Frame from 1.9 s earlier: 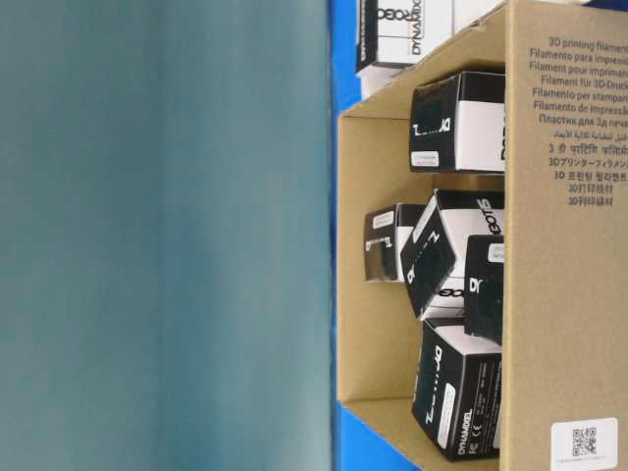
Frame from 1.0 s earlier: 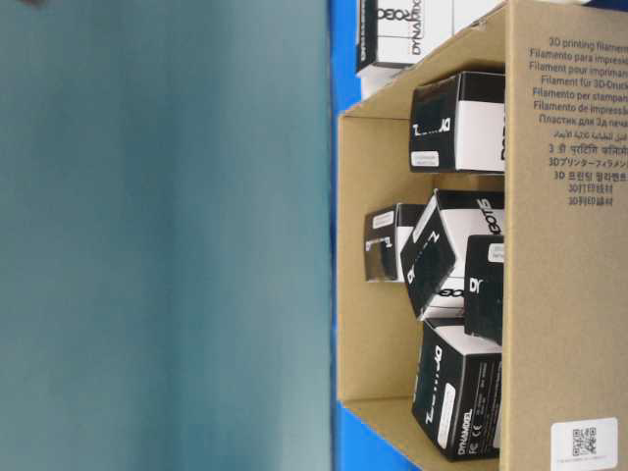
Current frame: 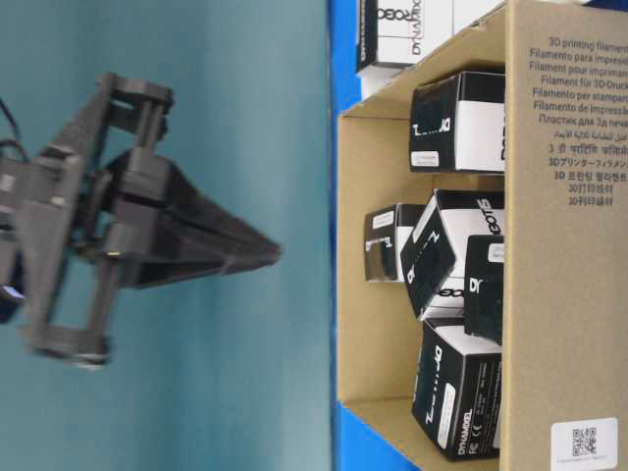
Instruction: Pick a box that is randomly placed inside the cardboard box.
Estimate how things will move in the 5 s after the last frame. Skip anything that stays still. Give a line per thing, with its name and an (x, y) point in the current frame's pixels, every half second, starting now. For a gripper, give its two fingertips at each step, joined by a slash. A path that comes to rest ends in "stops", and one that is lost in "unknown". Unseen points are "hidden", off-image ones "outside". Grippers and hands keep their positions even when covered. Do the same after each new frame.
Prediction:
black and white Dynamixel box: (407, 242) (407, 242) (407, 242) (407, 242) (407, 245) (407, 246) (372, 236) (234, 187) (148, 48) hidden hidden
black robot gripper: (282, 248)/(280, 256) (294, 224)/(292, 232) (319, 196)/(302, 290) (373, 205)/(362, 305) (412, 195)/(412, 292) (423, 196)/(418, 296) (399, 199)/(384, 279) (253, 150)/(236, 228) (162, 0)/(151, 90) outside outside

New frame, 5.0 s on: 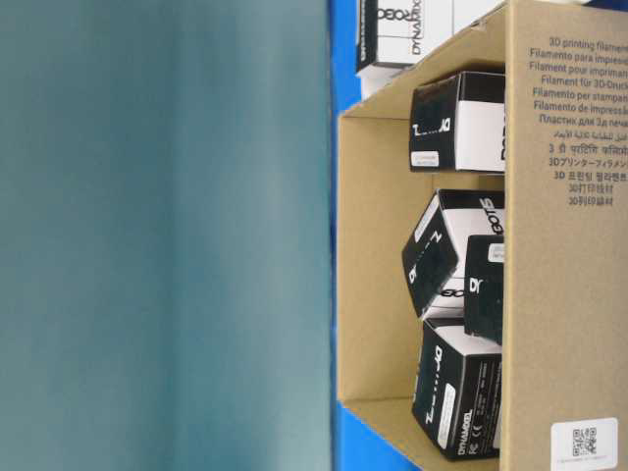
black robot gripper: outside outside outside outside outside outside (277, 0)/(261, 15) (191, 0)/(153, 49) (93, 0)/(49, 37) outside outside

